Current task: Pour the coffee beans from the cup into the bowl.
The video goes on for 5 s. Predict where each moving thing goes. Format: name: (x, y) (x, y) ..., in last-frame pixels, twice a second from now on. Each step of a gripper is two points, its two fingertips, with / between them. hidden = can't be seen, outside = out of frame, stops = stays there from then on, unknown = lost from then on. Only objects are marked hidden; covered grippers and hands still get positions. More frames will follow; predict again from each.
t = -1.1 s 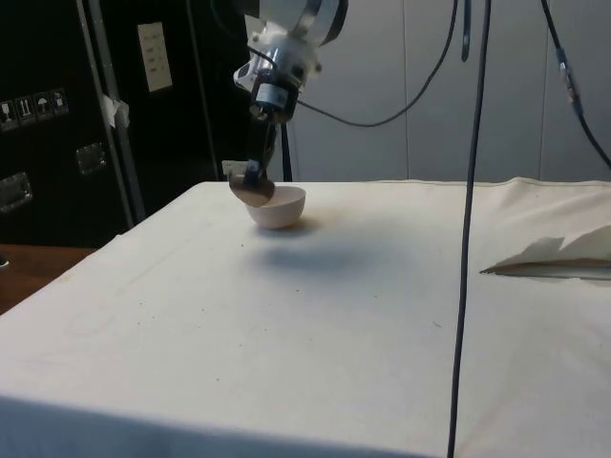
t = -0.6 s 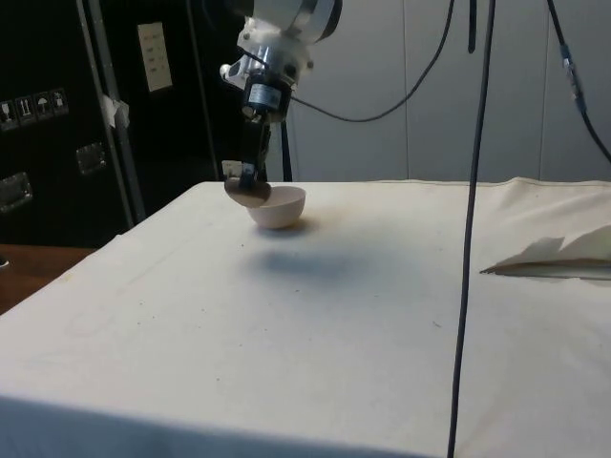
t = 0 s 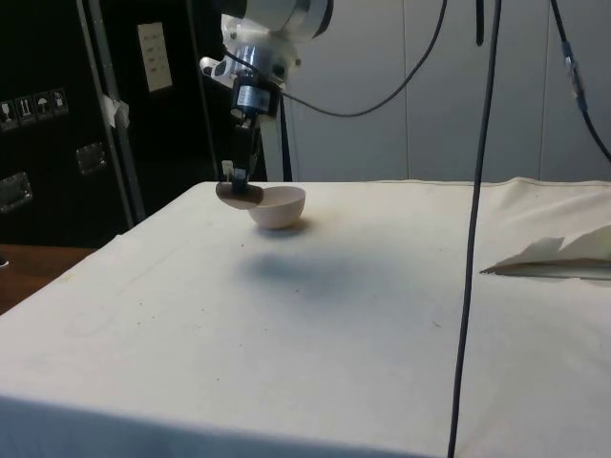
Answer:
small brown cup: (240, 195) (236, 200) (233, 205) (229, 211) (244, 214) (263, 217) (282, 219) (301, 220) (321, 221) (335, 222) (336, 231)
black robot gripper: (238, 191)/(242, 193) (234, 198)/(238, 198) (231, 204)/(234, 203) (227, 211)/(230, 208) (243, 216)/(245, 212) (262, 220)/(263, 215) (281, 224)/(282, 218) (301, 226)/(301, 220) (322, 229)/(321, 222) (337, 230)/(335, 223) (340, 236)/(337, 228)

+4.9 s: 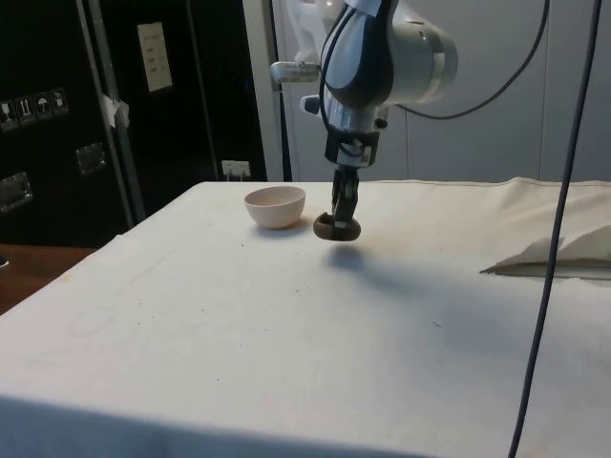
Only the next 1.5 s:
small brown cup: (337, 227) (331, 246) stops
black robot gripper: (340, 235)/(338, 228) (341, 240)/(335, 229) (337, 229)/(332, 209) (330, 207)/(327, 184)

